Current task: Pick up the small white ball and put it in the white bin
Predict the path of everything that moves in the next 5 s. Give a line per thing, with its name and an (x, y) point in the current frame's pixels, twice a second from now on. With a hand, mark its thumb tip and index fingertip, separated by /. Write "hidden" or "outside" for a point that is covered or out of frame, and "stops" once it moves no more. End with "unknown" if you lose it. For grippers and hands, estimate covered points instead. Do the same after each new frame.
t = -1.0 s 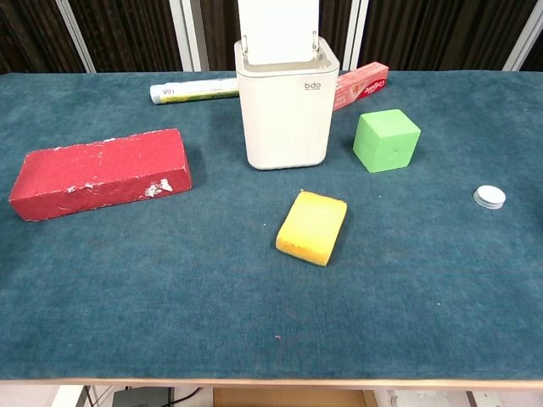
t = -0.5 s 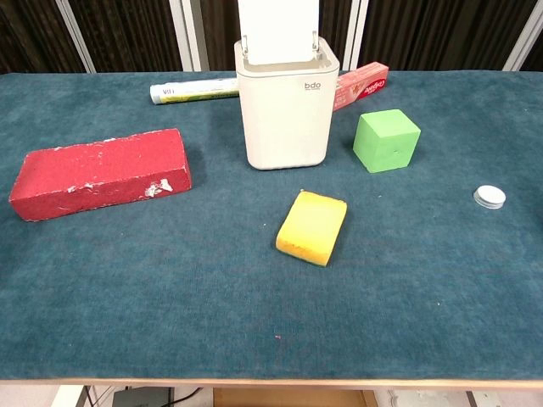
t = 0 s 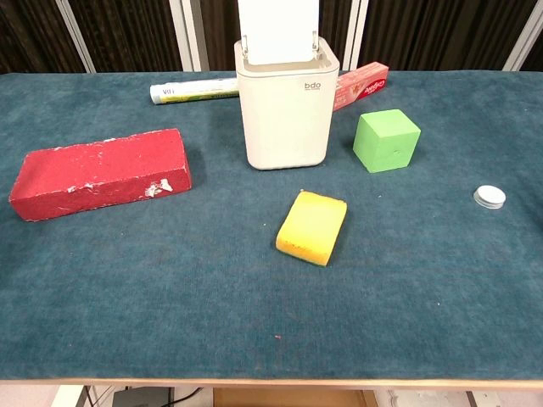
small white round cap: (490, 197) (490, 197) (490, 197) (490, 197) (492, 196) (493, 161) (453, 51) hidden (314, 31) (294, 51) hidden
right robot hand: outside (541, 161)/(525, 134) (519, 189)/(512, 164) (496, 204)/(497, 183) (487, 204)/(501, 189) (487, 169)/(504, 155) (446, 54)/(460, 49) outside (306, 33)/(316, 19) (295, 46)/(304, 29) (301, 41)/(308, 16)

